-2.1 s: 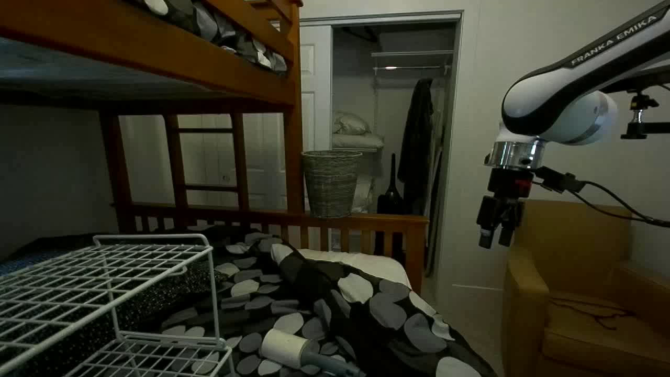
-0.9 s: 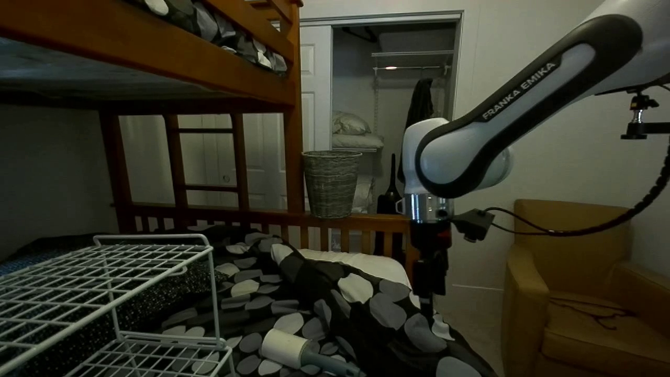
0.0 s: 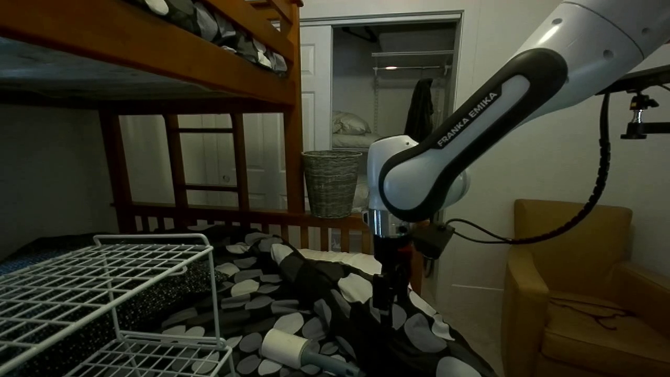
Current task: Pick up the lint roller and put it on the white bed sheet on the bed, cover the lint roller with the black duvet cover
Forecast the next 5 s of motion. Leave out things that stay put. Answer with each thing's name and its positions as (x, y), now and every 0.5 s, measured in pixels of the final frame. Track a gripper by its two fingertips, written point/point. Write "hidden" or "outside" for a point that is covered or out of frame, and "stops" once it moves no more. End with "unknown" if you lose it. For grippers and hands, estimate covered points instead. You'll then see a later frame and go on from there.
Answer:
gripper: (402, 301)/(389, 323) (373, 313)/(359, 337) (344, 327)/(329, 354) (329, 342)/(313, 370) (326, 352)/(319, 365) (322, 345)/(318, 351) (309, 322)/(305, 328) (314, 327)/(304, 342) (325, 339)/(308, 369) (326, 354)/(316, 373) (325, 353)/(322, 360)

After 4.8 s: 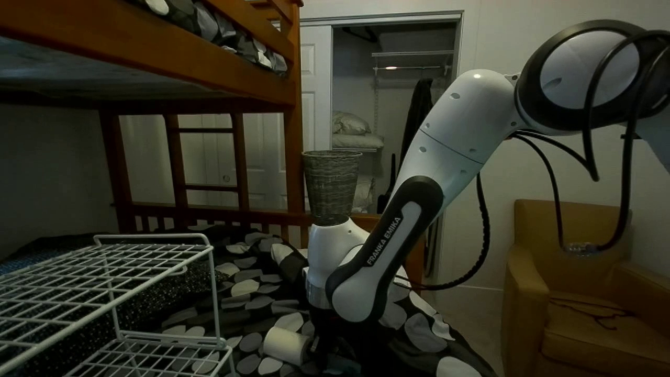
white lint roller with grey handle: (308, 352) (304, 333) (302, 305) (308, 275) (312, 267) (321, 263) (331, 255) (339, 255) (345, 261) (356, 253) hidden
gripper: (326, 357)/(321, 366) (319, 336)/(316, 342) (310, 302)/(307, 307) (313, 275)/(309, 280) (319, 266)/(315, 271) (326, 264)/(323, 268) (342, 257)/(338, 261) (348, 257)/(346, 261) (354, 262)/(352, 266) (366, 254)/(364, 258) (371, 263)/(369, 267)

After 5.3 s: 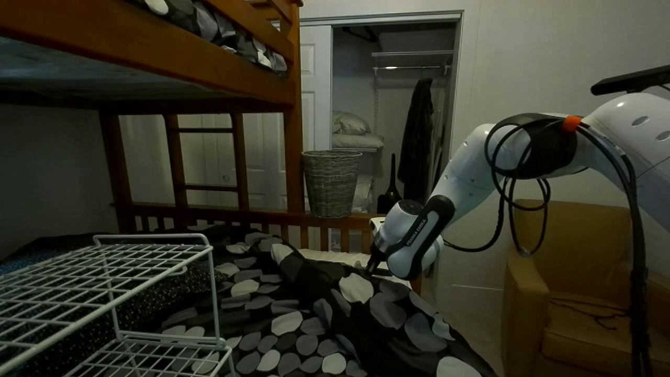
gripper: (368, 270)/(366, 274) (368, 267)/(364, 277) (370, 252)/(362, 269) (370, 235)/(359, 251) (375, 235)/(363, 251) (378, 239)/(364, 255) (373, 253)/(354, 267) (363, 282)/(342, 295) (360, 284)/(338, 297) (359, 296)/(337, 310) (357, 308)/(336, 323)

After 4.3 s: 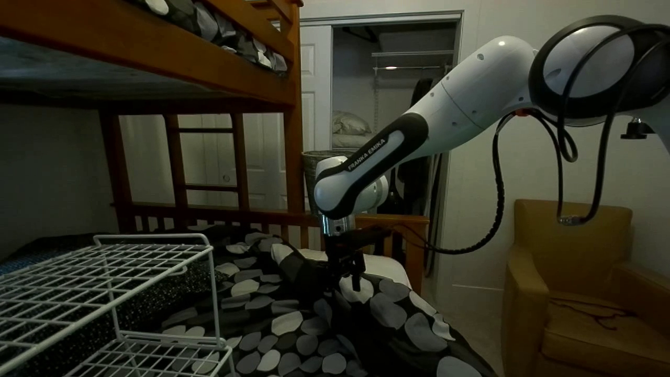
black duvet cover with grey and white dots: (312, 312) (312, 312) (312, 312) (312, 312) (314, 311) (319, 309) (322, 307) (324, 306) (329, 304) (333, 303) (336, 301)
gripper: (357, 290)/(335, 304) (358, 304)/(336, 320) (354, 318)/(341, 328) (350, 322)/(348, 323) (363, 296)/(362, 297) (390, 260)/(389, 261) (398, 251)/(397, 252) (402, 250)/(402, 251) (415, 243)/(415, 243) (416, 234)/(415, 234) (415, 233)/(415, 234)

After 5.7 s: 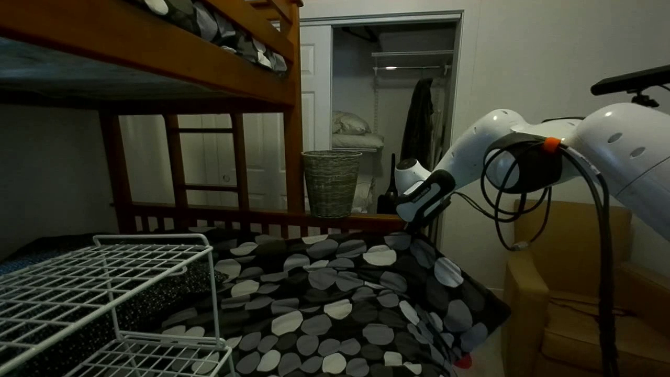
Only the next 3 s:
black duvet cover with grey and white dots: (330, 299) (315, 302) stops
gripper: (419, 234)/(418, 235) (414, 234)/(413, 235) (421, 224)/(410, 232) (434, 214)/(415, 224) (426, 206)/(404, 211) (402, 205)/(379, 207) (391, 205)/(368, 207)

